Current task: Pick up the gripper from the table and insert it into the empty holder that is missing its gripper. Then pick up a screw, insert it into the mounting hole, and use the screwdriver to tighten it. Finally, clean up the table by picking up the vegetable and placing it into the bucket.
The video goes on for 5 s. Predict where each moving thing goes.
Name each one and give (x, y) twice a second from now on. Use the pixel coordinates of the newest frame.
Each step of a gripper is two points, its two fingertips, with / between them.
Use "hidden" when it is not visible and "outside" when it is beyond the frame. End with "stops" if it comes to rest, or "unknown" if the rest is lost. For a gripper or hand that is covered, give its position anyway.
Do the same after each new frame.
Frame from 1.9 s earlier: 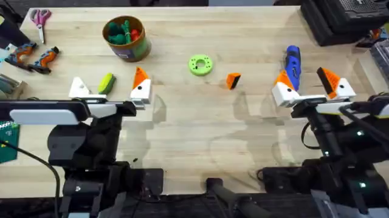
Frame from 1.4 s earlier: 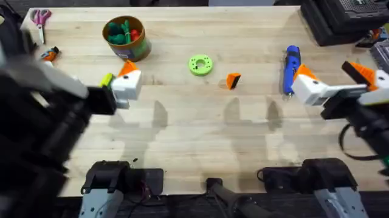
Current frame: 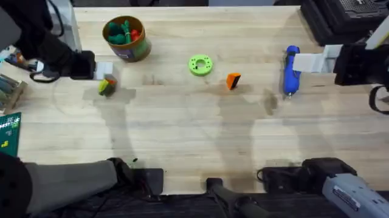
left gripper: (91, 78)/(115, 82) (92, 79)/(117, 84) (94, 80)/(118, 87) (94, 80)/(121, 88) (88, 72)/(131, 82) (82, 64)/(140, 76) (92, 61)/(155, 77) (110, 64)/(168, 84) (111, 62)/(171, 84) (119, 66)/(177, 87) (131, 71)/(184, 95)
right gripper: (294, 65)/(322, 68) (293, 75)/(321, 76) (292, 85)/(320, 85) (291, 94)/(319, 93) (292, 99)/(319, 98) (292, 105)/(319, 103) (293, 108)/(320, 105) stops

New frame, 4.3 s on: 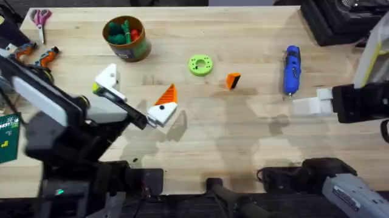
orange gripper fingertip: (233, 81) (233, 81) (233, 81) (233, 81) (233, 81) (233, 81) (233, 81) (233, 81) (232, 81) (230, 82) (220, 76)
left gripper: (115, 64)/(174, 84) (126, 69)/(181, 92) (137, 74)/(188, 100) (144, 77)/(192, 105) stops
right gripper: (293, 108)/(320, 105) (293, 108)/(320, 105) (293, 108)/(320, 105) (291, 106)/(318, 104) (287, 102)/(314, 100) (277, 98)/(304, 97) (242, 90)/(268, 84) (220, 85)/(243, 78) (221, 85)/(236, 79) (228, 82)/(234, 81) (219, 72)/(225, 75)

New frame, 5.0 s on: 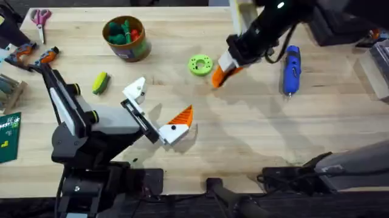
orange gripper fingertip: (220, 76) (202, 84) (184, 92) (172, 96) (169, 95) (168, 96) (167, 97) (164, 98) (160, 97) (156, 94) (153, 93)
left gripper: (144, 77)/(192, 105) (149, 80)/(195, 112) (154, 82)/(197, 118) (157, 84)/(199, 122) (157, 84)/(199, 122) (157, 84)/(199, 122) (157, 84)/(199, 122) (157, 83)/(199, 122) (156, 83)/(198, 121) (154, 82)/(197, 117) (150, 81)/(195, 113)
right gripper: (219, 72)/(225, 75) (205, 79)/(210, 83) (191, 87)/(195, 91) (181, 90)/(185, 96) (177, 90)/(181, 97) (175, 90)/(180, 98) (173, 91)/(179, 98) (169, 92)/(175, 100) (164, 88)/(170, 97) (159, 85)/(166, 94) (155, 85)/(163, 94)

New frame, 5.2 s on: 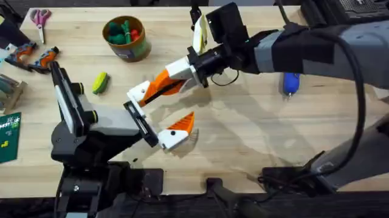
orange gripper fingertip: (151, 92) (150, 91) (149, 91) (149, 91) (149, 91) (149, 91) (150, 91) (151, 90) (152, 90) (156, 93) (163, 97)
left gripper: (149, 81)/(194, 111) (147, 80)/(193, 109) (146, 80)/(192, 108) (146, 80)/(192, 108) (146, 80)/(192, 108) (146, 80)/(192, 108) (146, 79)/(193, 109) (147, 79)/(193, 110) (148, 79)/(194, 111) (162, 85)/(197, 117) (182, 94)/(200, 126)
right gripper: (154, 85)/(162, 94) (151, 83)/(160, 93) (150, 82)/(159, 92) (150, 82)/(159, 92) (149, 82)/(159, 92) (149, 82)/(159, 92) (149, 82)/(160, 93) (149, 81)/(161, 95) (149, 80)/(162, 96) (153, 79)/(166, 94) (164, 75)/(176, 88)

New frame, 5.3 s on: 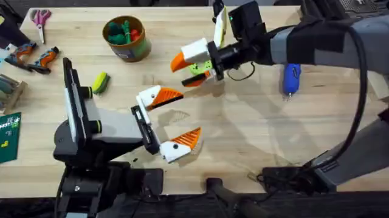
right gripper: (173, 71)/(183, 84) (190, 93)/(207, 98) (198, 75)/(219, 72) (195, 74)/(216, 70) (193, 73)/(212, 67) (190, 75)/(208, 68) (189, 78)/(204, 70) (190, 74)/(204, 67) (193, 71)/(201, 67) stops

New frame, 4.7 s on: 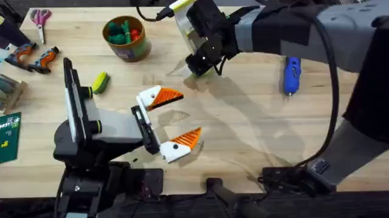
green ring-shaped screw holder: (201, 65) hidden hidden (200, 68) (201, 68) (198, 72) stops
right gripper: (195, 70)/(199, 68) (196, 72)/(199, 70) (195, 71)/(199, 69) (193, 71)/(200, 68) (195, 72)/(199, 70) (194, 74)/(197, 72) (193, 76)/(197, 74) (193, 76)/(201, 72) (187, 84)/(201, 76) stops

